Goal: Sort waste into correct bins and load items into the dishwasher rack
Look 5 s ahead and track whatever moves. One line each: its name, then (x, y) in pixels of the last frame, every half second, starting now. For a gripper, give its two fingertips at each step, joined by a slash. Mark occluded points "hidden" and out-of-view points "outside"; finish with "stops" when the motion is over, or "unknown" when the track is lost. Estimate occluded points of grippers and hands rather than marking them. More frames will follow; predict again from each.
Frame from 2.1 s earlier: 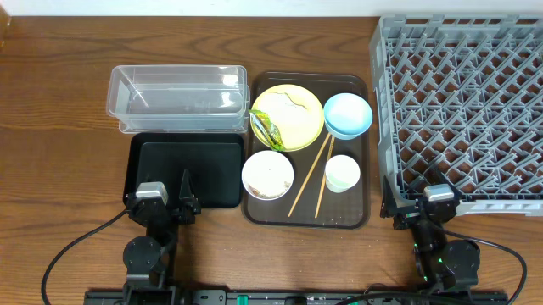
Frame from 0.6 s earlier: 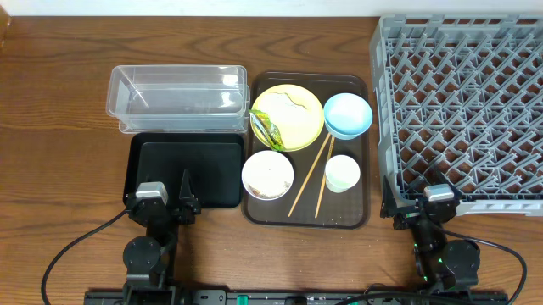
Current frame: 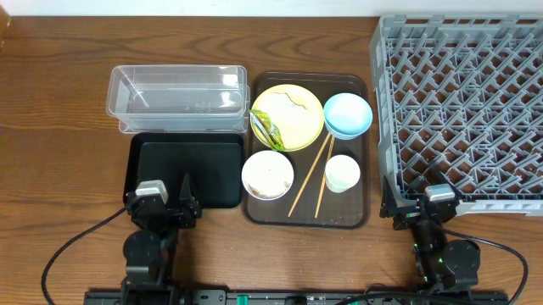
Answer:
green snack wrapper: (267, 130) (267, 130) (267, 130) (267, 130) (267, 130) hidden hidden (234, 97) hidden hidden hidden
robot's left gripper: (154, 182)/(187, 177) (155, 168)/(190, 162) (172, 160)/(206, 152) (218, 125)/(247, 118) (255, 130)/(285, 129) (257, 139)/(278, 137) (268, 137)/(269, 137) (231, 93)/(233, 93) (187, 92)/(203, 82) (236, 55)/(262, 53) (272, 84)/(298, 90)
robot's right gripper: (385, 177)/(431, 170) (392, 163)/(440, 158) (387, 152)/(433, 147) stops

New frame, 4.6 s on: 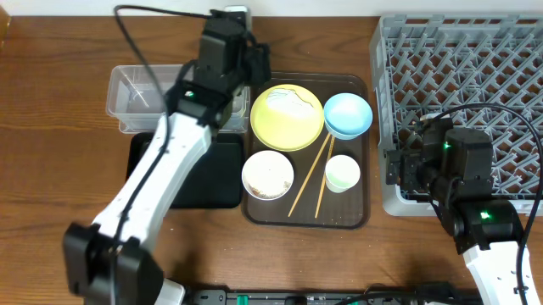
crumpled white napkin: (289, 103) (289, 103) (291, 103) (289, 95) (264, 76) (224, 90) (214, 100) stops
pinkish white bowl: (267, 175) (267, 175) (267, 175) (267, 175) (267, 175) (267, 175) (267, 175) (267, 175) (267, 175) (262, 172) (234, 158)
leftover rice: (267, 180) (267, 180) (267, 180) (267, 180) (267, 180) (267, 180) (267, 180) (267, 180) (267, 180) (262, 176) (232, 164)
robot's left gripper: (244, 51)/(269, 49) (274, 90)/(300, 97) (272, 103)/(296, 110) (278, 117)/(279, 118) (246, 85)/(247, 85) (198, 92)/(220, 91) (244, 141)/(267, 142) (278, 170)/(300, 174) (289, 182)/(295, 184) (289, 183)/(290, 183) (250, 153)/(251, 153)

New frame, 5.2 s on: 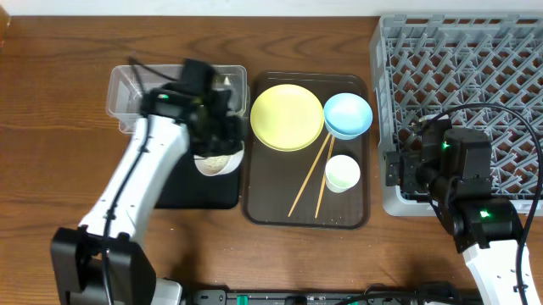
pinkish white bowl: (218, 151) (212, 168) (207, 159) (204, 154) (203, 150) (202, 148) (203, 151) (234, 150) (260, 162) (273, 169) (277, 169)
leftover rice: (216, 157) (198, 180) (196, 180) (195, 180) (195, 180) (195, 180) (195, 180) (197, 181) (195, 176) stops
robot's left gripper: (239, 148)/(240, 148) (216, 157)/(216, 156) (198, 140)/(198, 139) (197, 137)/(197, 136) (197, 135)/(196, 135) (195, 132)/(195, 131) (197, 135)/(196, 134) (243, 143)/(243, 143) (291, 173)/(292, 173) (290, 174)/(307, 179) (312, 152)/(330, 159)

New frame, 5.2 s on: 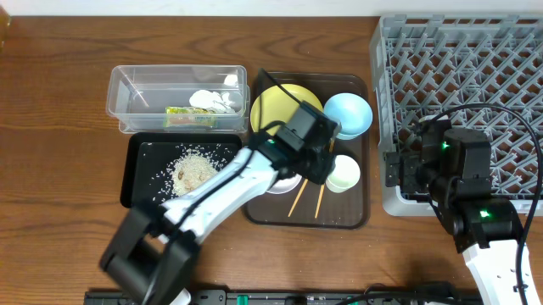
pale green cup: (342, 174) (331, 175) (305, 107) (318, 114) (324, 121) (333, 127) (333, 126) (341, 126) (396, 136) (455, 147) (467, 154)
robot's left gripper: (318, 163)/(334, 171) (320, 171)/(322, 172) (291, 106)/(292, 106) (306, 120)/(307, 119) (312, 127)/(312, 126) (322, 135)/(322, 134) (321, 134)/(322, 132) (287, 143)/(297, 138) (212, 135)/(228, 131) (202, 135)/(220, 130) (201, 136)/(221, 130)
robot's right gripper: (385, 155)/(430, 150) (385, 154)/(430, 150) (354, 148)/(390, 137) (326, 146)/(344, 118) (326, 148)/(335, 112) (327, 147)/(333, 117) (327, 143)/(333, 119) (334, 139)/(347, 124) (410, 129)/(436, 128) (464, 145)/(492, 154) (457, 158)/(483, 167)

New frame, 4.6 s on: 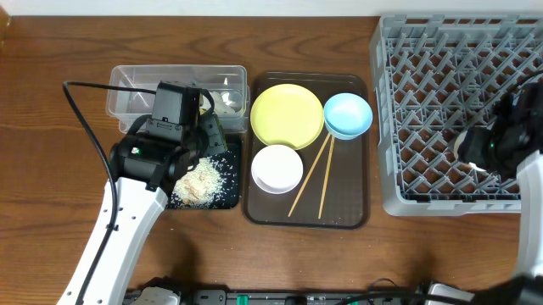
pinkish white bowl: (277, 169) (277, 169) (277, 169) (277, 169) (277, 169) (280, 168) (311, 121) (388, 35) (432, 19) (438, 27) (432, 29)
pale green cup: (471, 150) (465, 156) (462, 159) (463, 158) (463, 158) (463, 158) (463, 158) hidden (463, 158) stops
robot's left gripper: (201, 136)/(220, 130) (201, 136)/(221, 130) (194, 149)/(216, 142) (175, 158)/(199, 151) (150, 163)/(174, 149) stops
robot's right gripper: (464, 152)/(491, 161) (452, 158)/(479, 168) (437, 144)/(475, 160) (374, 115)/(412, 114) (308, 157)/(328, 150) (302, 162)/(304, 161) (327, 118)/(327, 118) (436, 15)/(436, 15) (463, 29)/(463, 29) (454, 36)/(454, 36) (449, 35)/(449, 35)

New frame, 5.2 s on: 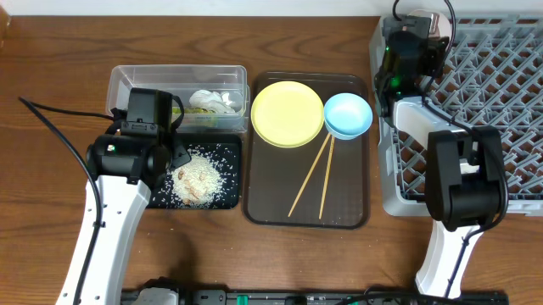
pinkish white bowl: (428, 30) (430, 30) (427, 32) (410, 49) (411, 66) stops
light blue bowl: (348, 116) (348, 116) (348, 116) (348, 116) (348, 116) (348, 116) (348, 116) (343, 120) (346, 109) (408, 66) (454, 36)
robot's right gripper: (447, 40)/(447, 40) (449, 35)/(449, 35) (444, 37)/(444, 37) (412, 58)/(423, 57) (382, 82)/(409, 76) (351, 115)/(373, 112) (359, 130)/(376, 132) (363, 127)/(366, 127) (372, 113)/(372, 113) (442, 38)/(442, 38) (508, 23)/(508, 23)

